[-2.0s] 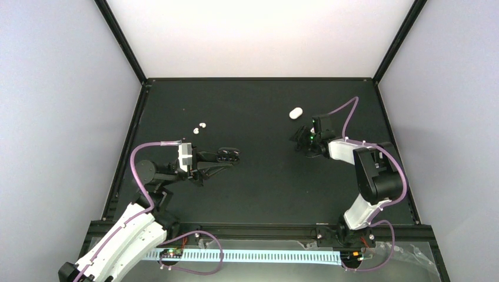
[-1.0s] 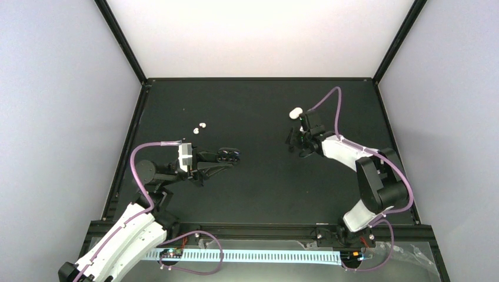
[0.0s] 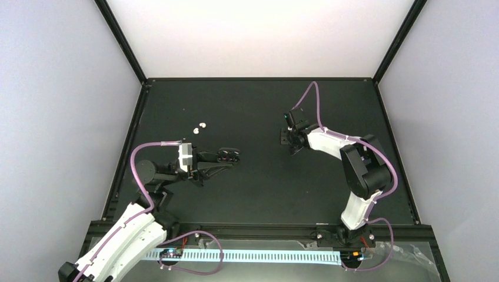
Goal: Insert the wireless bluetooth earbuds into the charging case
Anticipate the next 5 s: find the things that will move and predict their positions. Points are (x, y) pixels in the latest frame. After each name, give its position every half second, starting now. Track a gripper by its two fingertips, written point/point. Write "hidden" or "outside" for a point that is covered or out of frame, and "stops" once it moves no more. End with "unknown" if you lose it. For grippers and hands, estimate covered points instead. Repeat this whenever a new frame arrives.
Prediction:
black charging case: (228, 155) (228, 155) (228, 155) (229, 156) (229, 156) (229, 156) (229, 159) (235, 166) (236, 168) stops
black earbud: (292, 150) (294, 150) hidden hidden hidden hidden hidden (281, 143) (268, 162) (253, 179) (241, 177)
left gripper: (232, 157)/(232, 165) (232, 157)/(232, 165) (232, 157)/(232, 165) (232, 157)/(233, 166) (232, 157)/(233, 166) (232, 157)/(233, 166) (232, 159)/(233, 169) (237, 166)/(237, 176) (237, 168)/(237, 178) stops
right gripper: (281, 143)/(290, 148) (284, 144)/(292, 148) (286, 147)/(293, 150) (288, 150)/(294, 151) (287, 150)/(293, 152) (287, 148)/(293, 150) (286, 139)/(289, 142) (281, 142)/(283, 146) (267, 161)/(268, 164) (252, 177)/(253, 180) (239, 175)/(240, 178)

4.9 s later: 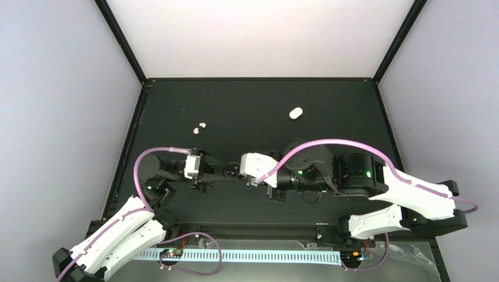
right gripper: (239, 175)/(240, 178) (237, 174)/(238, 177) (237, 174)/(238, 177) (236, 174)/(237, 177) (236, 174)/(237, 177) (237, 172)/(237, 178) (275, 133)/(266, 149) (261, 138)/(252, 162) (252, 145)/(246, 171) (249, 146)/(242, 170) (251, 144)/(243, 167)

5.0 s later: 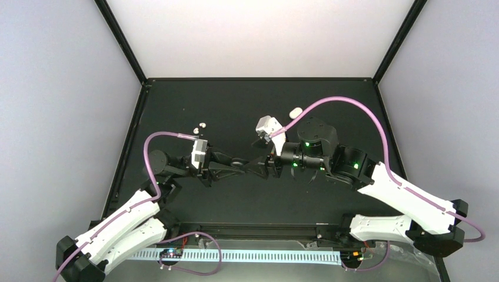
left gripper: (243, 163)/(242, 172) (243, 165)/(242, 175) (243, 166)/(242, 176) (239, 169)/(239, 179) (237, 171)/(236, 182) stops
right gripper: (251, 144)/(243, 167) (256, 139)/(248, 160) (267, 134)/(256, 154) (290, 130)/(285, 143) (306, 131)/(303, 138) (303, 136)/(300, 144) (300, 138)/(298, 147) (298, 138)/(297, 146) (299, 133)/(297, 140) (302, 142)/(300, 150) (298, 145)/(298, 153)

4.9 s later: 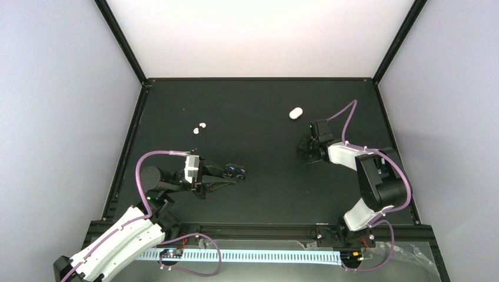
black charging case: (235, 171) (235, 171) (235, 172) (235, 171) (239, 168) (250, 173) (255, 178) hidden hidden hidden hidden
black earbud: (240, 176) (241, 176) (241, 176) (241, 176) (245, 173) (254, 177) hidden hidden hidden hidden hidden
black earbud: (299, 150) (299, 150) (296, 147) (281, 147) hidden hidden hidden hidden hidden hidden hidden
left gripper: (238, 172)/(237, 182) (238, 172)/(238, 182) (238, 172)/(238, 182) (238, 172)/(237, 182) (242, 168)/(241, 178) (254, 173)/(252, 183) (259, 178)/(257, 187) (258, 178)/(257, 188) (256, 178)/(255, 188) stops
right gripper: (298, 145)/(298, 153) (297, 145)/(297, 151) (294, 145)/(295, 149) (280, 148)/(283, 151) (287, 163)/(289, 166) (269, 174)/(271, 177) (254, 176)/(256, 179) (248, 177)/(250, 180) (246, 177)/(247, 180) stops

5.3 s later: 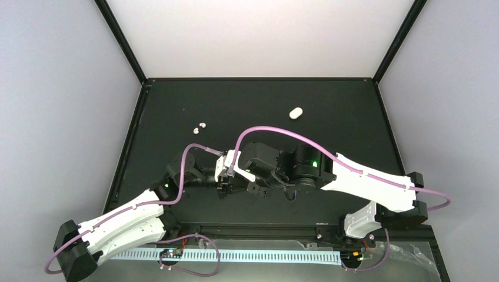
black charging case: hidden hidden hidden (249, 173) (251, 170) (252, 166) stops
black earbud: hidden hidden hidden (254, 178) (255, 174) (257, 170) (258, 167) (259, 167) (260, 167) hidden hidden
black earbud: hidden hidden hidden (243, 175) (244, 172) (245, 168) (247, 164) (248, 164) (248, 164) hidden hidden
left gripper: (253, 178)/(251, 189) (251, 178)/(250, 188) (252, 176)/(250, 186) (252, 174)/(251, 184) (254, 170)/(252, 180) (255, 166)/(254, 176) stops
right gripper: (242, 178)/(244, 181) (242, 175)/(242, 181) (259, 160)/(254, 172) (281, 144)/(267, 162) (285, 140)/(273, 155) (284, 139)/(277, 148) (282, 139)/(279, 144) (274, 143)/(270, 152) (270, 144)/(266, 156) (269, 145)/(265, 158) (269, 145)/(264, 160)

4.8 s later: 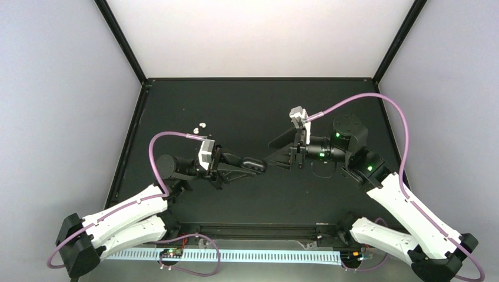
right gripper: (268, 145)/(264, 160) (270, 144)/(264, 161) (274, 141)/(266, 161) (266, 146)/(258, 172) (266, 145)/(255, 170) (270, 140)/(256, 165) (274, 138)/(260, 160) (266, 145)/(262, 161) (250, 166)/(256, 172) (253, 161)/(255, 171) (250, 164)/(253, 172)

